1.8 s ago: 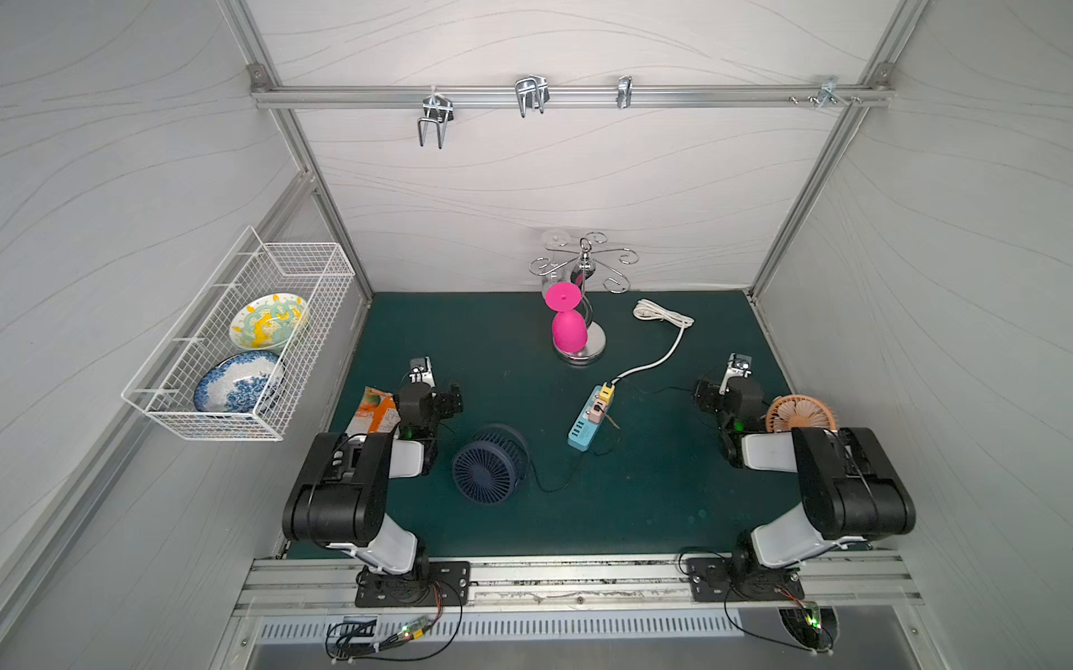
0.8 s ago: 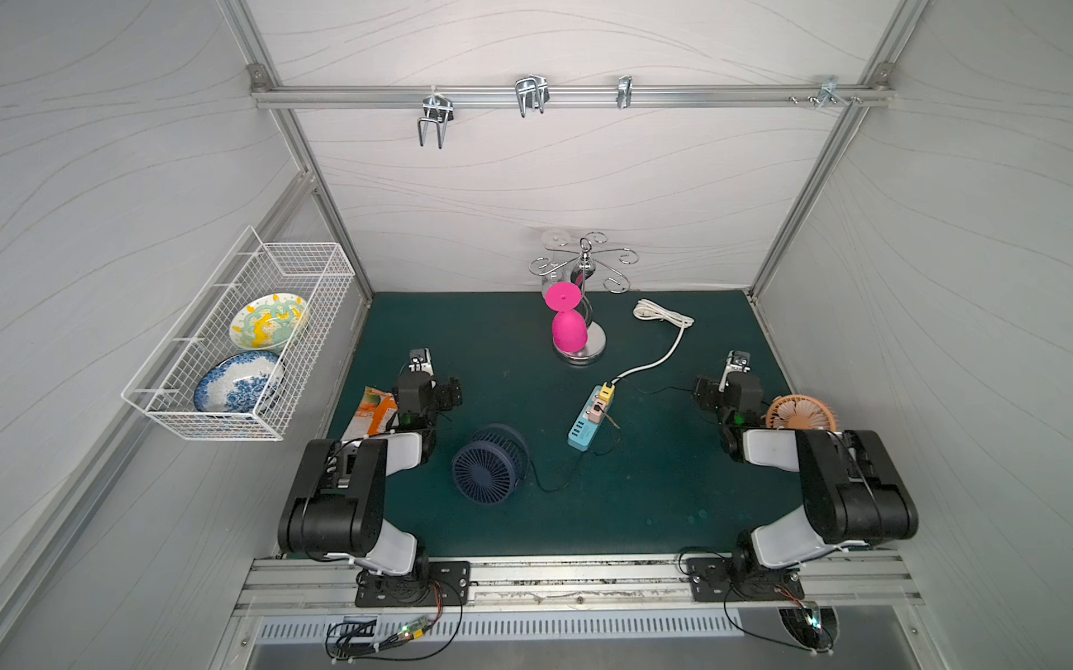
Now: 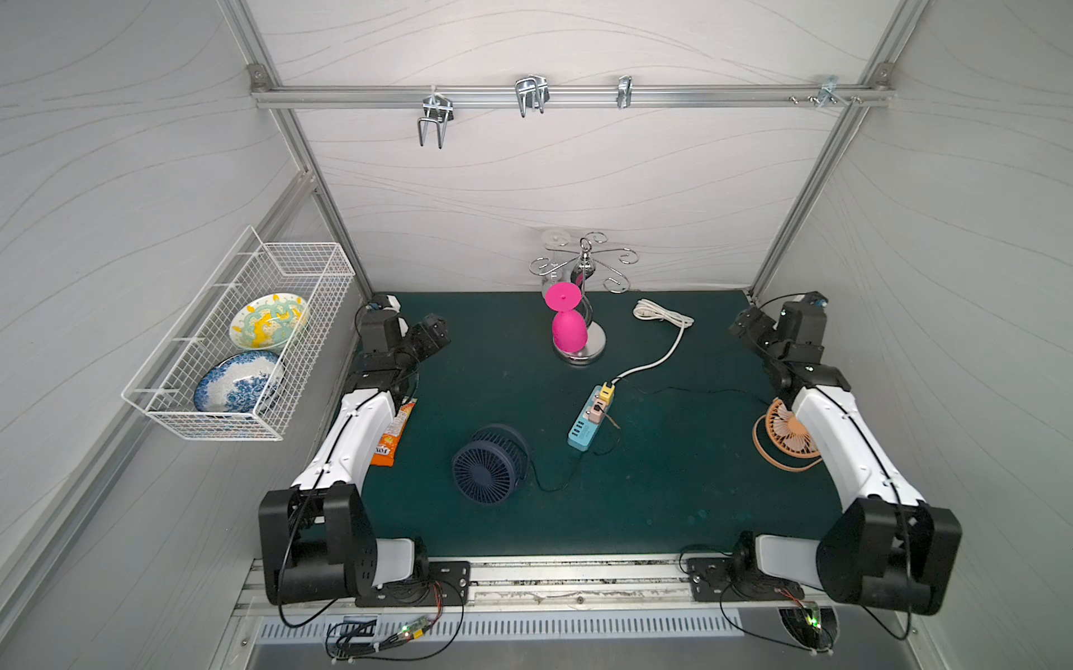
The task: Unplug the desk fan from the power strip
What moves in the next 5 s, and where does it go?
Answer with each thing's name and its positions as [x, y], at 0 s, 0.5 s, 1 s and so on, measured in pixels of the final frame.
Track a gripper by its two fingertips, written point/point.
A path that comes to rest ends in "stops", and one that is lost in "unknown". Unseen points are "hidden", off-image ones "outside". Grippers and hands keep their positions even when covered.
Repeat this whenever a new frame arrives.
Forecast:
left gripper: [436, 318]/[448, 337] [489, 348]/[495, 368] [542, 389]/[543, 411] [572, 417]/[568, 440] [582, 428]/[576, 451] [588, 434]/[584, 457] [582, 435]/[587, 457] [578, 431]/[590, 448] [579, 426]/[595, 440] [583, 422]/[601, 434] [585, 420]/[604, 432]
right gripper: [741, 313]/[733, 330] [703, 326]/[694, 343] [666, 352]/[659, 368] [649, 368]/[643, 386] [642, 374]/[637, 392] [639, 380]/[634, 397] stops

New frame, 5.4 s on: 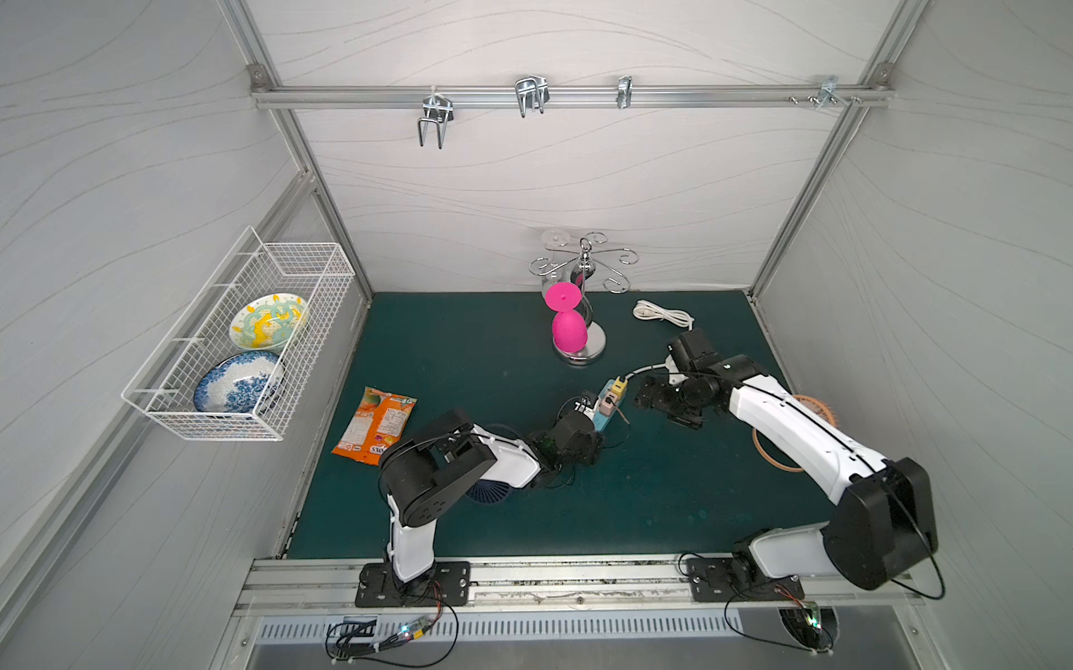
right gripper: [642, 384]/[639, 402] [637, 370]/[634, 387] [637, 367]/[634, 386] [635, 367]/[632, 386] [629, 364]/[628, 384] [621, 366]/[628, 383] [610, 375]/[627, 387] [605, 389]/[622, 398] stops

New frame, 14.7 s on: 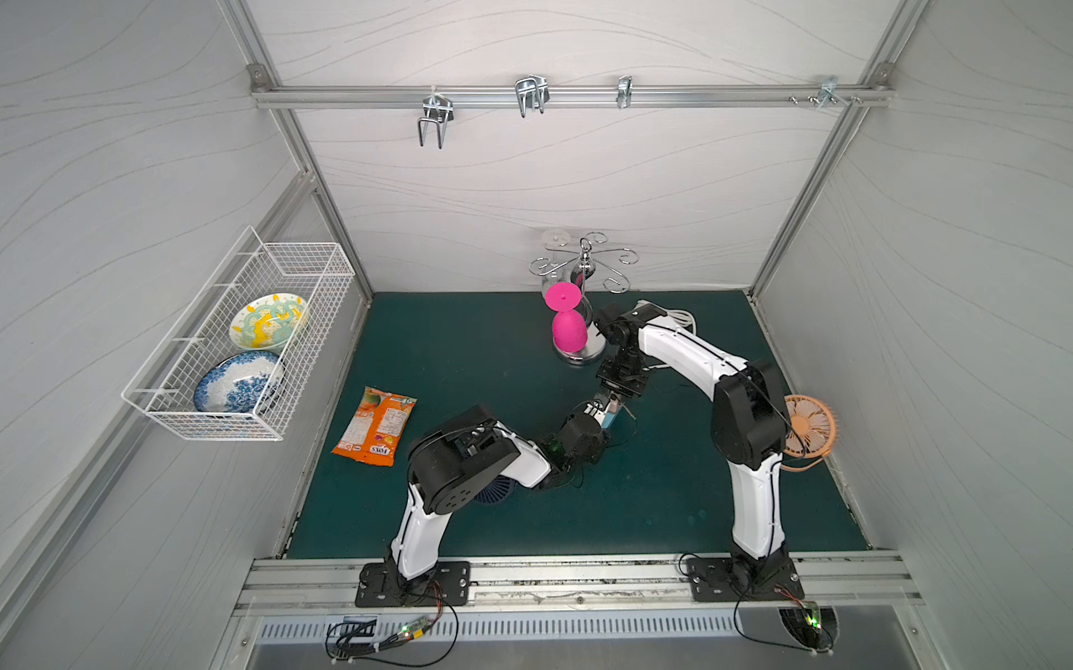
pink plug adapter: [614, 402] [615, 404] [615, 405] [617, 403] [620, 399] [639, 403] [654, 407] [640, 405] [571, 398] [530, 391] [528, 393]
left gripper: [593, 420]/[610, 430] [593, 420]/[610, 430] [595, 422]/[612, 432] [595, 422]/[612, 432] [595, 421]/[612, 431] [597, 419]/[613, 433] [598, 417]/[617, 434] [587, 407]/[602, 423] [544, 407]/[554, 426] [526, 408]/[533, 430] [525, 411]/[530, 434]
right gripper: [607, 397]/[622, 404] [609, 399]/[624, 405] [609, 400]/[624, 407] [610, 398]/[626, 405] [615, 393]/[628, 401] [634, 395]/[648, 405] [650, 398]/[662, 410] [637, 397]/[648, 409] [569, 389]/[577, 404] [528, 383]/[535, 398] [527, 384]/[533, 399]

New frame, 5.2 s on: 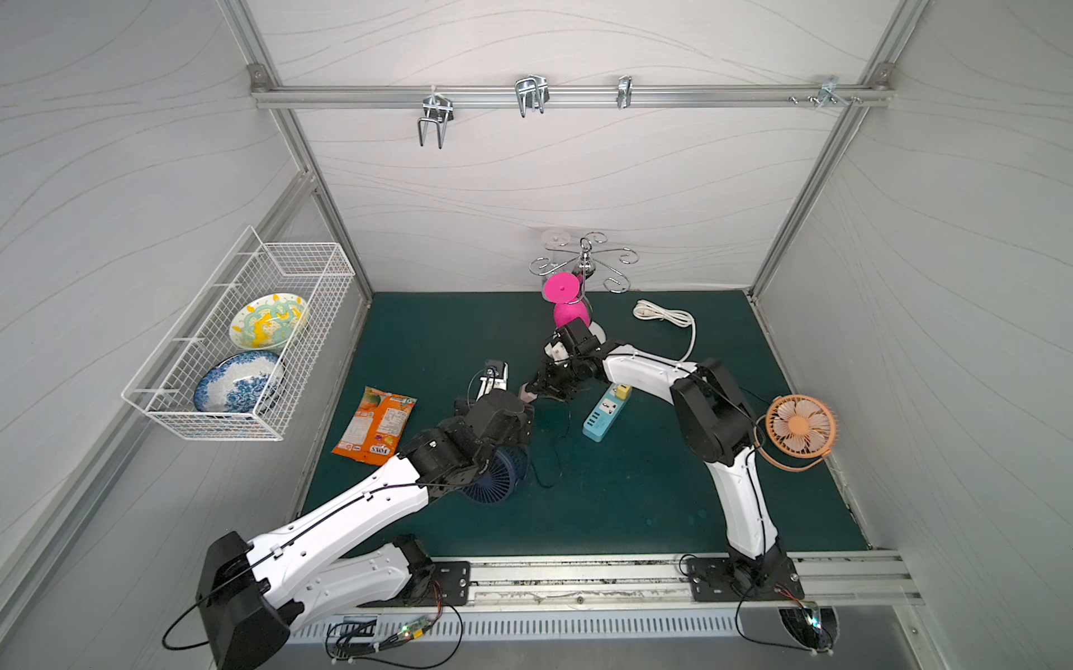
left gripper: [525, 412]/[530, 435] [525, 412]/[530, 435] [525, 412]/[530, 435] [535, 405]/[536, 430] [578, 412]/[572, 439] [604, 431]/[597, 460] [609, 431]/[604, 459] [610, 424]/[610, 449] [607, 418]/[620, 439] [605, 416]/[626, 433] [605, 414]/[627, 427]
right gripper: [528, 385]/[533, 400] [534, 385]/[543, 401] [557, 374]/[567, 392] [580, 357]/[582, 375] [625, 372]/[625, 392] [653, 385]/[652, 404] [658, 389]/[656, 407] [660, 389]/[658, 407] [663, 388]/[660, 406] [666, 384]/[663, 403] [669, 380]/[666, 399]

